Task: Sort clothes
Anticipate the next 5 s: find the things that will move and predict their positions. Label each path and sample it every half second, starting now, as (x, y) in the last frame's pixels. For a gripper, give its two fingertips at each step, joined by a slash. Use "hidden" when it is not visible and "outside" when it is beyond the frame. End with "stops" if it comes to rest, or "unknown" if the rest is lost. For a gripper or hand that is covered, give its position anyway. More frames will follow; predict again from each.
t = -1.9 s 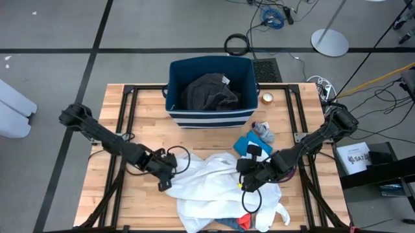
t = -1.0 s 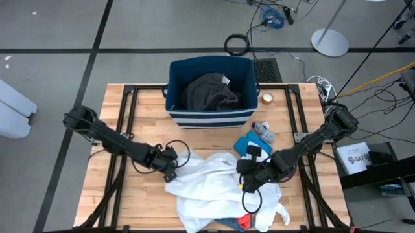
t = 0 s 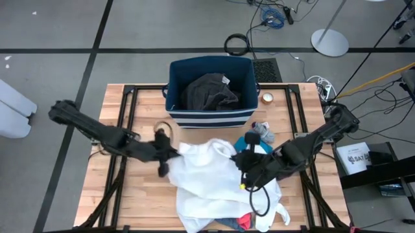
large white cloth: (219, 182) (202, 154) (190, 101) (185, 119) (182, 147) (180, 159) (179, 159) (183, 160) (195, 151) (177, 120) (189, 154)
robot's left gripper: (181, 154)/(181, 154) (158, 110)/(158, 111) (107, 54)/(107, 55) (152, 125)/(152, 126) (165, 155)/(165, 156) (163, 152)/(162, 153) (163, 151)/(163, 152) (162, 151)/(162, 151) (147, 127)/(147, 127) (121, 82)/(121, 82) (149, 148)/(149, 149)
robot's right gripper: (231, 157)/(231, 157) (238, 106)/(238, 106) (255, 46)/(255, 46) (237, 127)/(237, 127) (221, 178)/(221, 177) (208, 176)/(209, 162) (197, 177)/(198, 163) (202, 173)/(202, 173) (225, 124)/(225, 124) (221, 68)/(221, 68) (226, 159)/(226, 159)

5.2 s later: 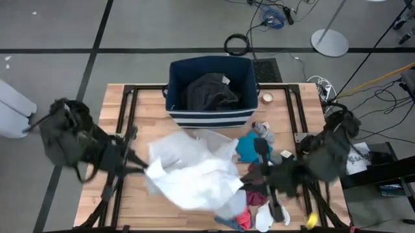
large white cloth: (196, 171) (198, 178) (200, 179) (201, 178) (203, 176) (204, 173) (200, 173) (195, 173) (192, 173) (195, 173) (198, 173)
robot's left gripper: (157, 172)/(157, 172) (166, 158)/(166, 158) (168, 163)/(168, 163) (169, 170)/(169, 170) (172, 171)/(172, 171) (176, 169)/(176, 169) (189, 167)/(189, 168) (180, 165)/(180, 169) (166, 160)/(166, 165) (152, 163)/(154, 166) (171, 180)/(172, 183)
robot's right gripper: (230, 182)/(230, 182) (220, 164)/(220, 164) (219, 156)/(219, 156) (224, 154)/(224, 153) (224, 162)/(225, 153) (233, 148)/(233, 148) (224, 159)/(224, 159) (204, 167)/(204, 167) (201, 159)/(201, 159) (201, 157)/(201, 157) (207, 157)/(207, 157)

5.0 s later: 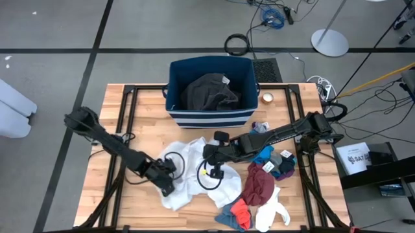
large white cloth: (198, 173) (219, 168) (215, 168) (201, 173) (205, 170) (209, 165) (213, 162) (215, 161) (212, 159) (207, 131) (214, 79)
robot's left gripper: (173, 180)/(174, 184) (202, 174)/(203, 177) (191, 168)/(191, 172) (180, 151)/(180, 156) (179, 151)/(179, 156) (179, 151)/(179, 155) (178, 150)/(179, 154) (178, 144)/(179, 149) (173, 137)/(175, 141) stops
robot's right gripper: (208, 156)/(208, 156) (225, 144)/(225, 144) (216, 153)/(216, 153) (198, 172)/(199, 165) (191, 193)/(192, 177) (196, 192)/(197, 176) (203, 178)/(205, 167) (203, 172)/(204, 171) (206, 163)/(206, 161) (220, 123)/(220, 121) (241, 51)/(242, 49)

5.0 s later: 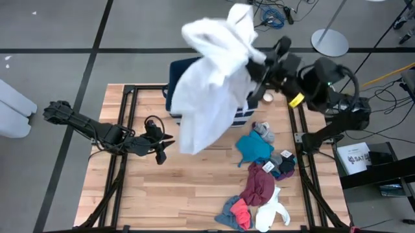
large white cloth: (214, 79) (225, 52) (219, 53) (201, 71) (206, 82) (211, 92) (213, 97) (213, 96) (212, 95) (211, 93) (211, 92)
robot's right gripper: (241, 51)/(242, 49) (258, 3)/(259, 2) (235, 2)/(237, 1) (200, 43)/(201, 42) (219, 81)/(219, 79) (219, 82)/(220, 81) (214, 93)/(215, 91) (215, 92)/(218, 88) (215, 90)/(218, 81) (227, 91)/(231, 81) (233, 107)/(236, 98)

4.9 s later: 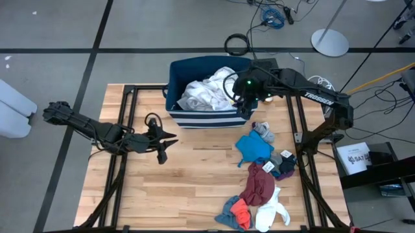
blue striped fabric basket: (211, 91) (210, 90) (209, 89) (208, 88) (204, 87) (206, 88) stops
robot's right gripper: (234, 105)/(237, 96) (227, 108)/(230, 99) (224, 107)/(226, 97) (218, 105)/(220, 96) (211, 105)/(213, 98) (215, 97)/(219, 93) (209, 92)/(217, 90) (206, 109)/(213, 108) (201, 103)/(208, 102) (206, 76)/(212, 73) (216, 88)/(221, 82)

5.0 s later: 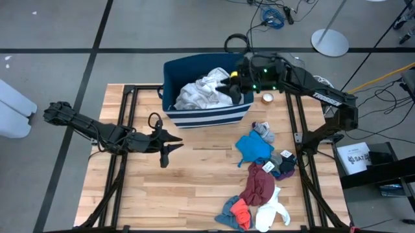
robot's left gripper: (183, 140)/(183, 145) (182, 140)/(183, 145) (182, 140)/(183, 145) (183, 140)/(183, 145) (183, 142)/(184, 147) (187, 151)/(188, 156) (189, 163)/(189, 169) (207, 169)/(206, 174) (224, 172)/(225, 177) (231, 164)/(231, 169) (229, 155)/(231, 159)
robot's right gripper: (216, 88)/(221, 82) (216, 108)/(219, 101) (227, 145)/(227, 135) (236, 178)/(235, 166) (244, 181)/(246, 169) (247, 167)/(247, 156) (249, 166)/(250, 156) (254, 177)/(255, 166) (258, 181)/(259, 170) (258, 181)/(258, 171) (254, 187)/(253, 176)

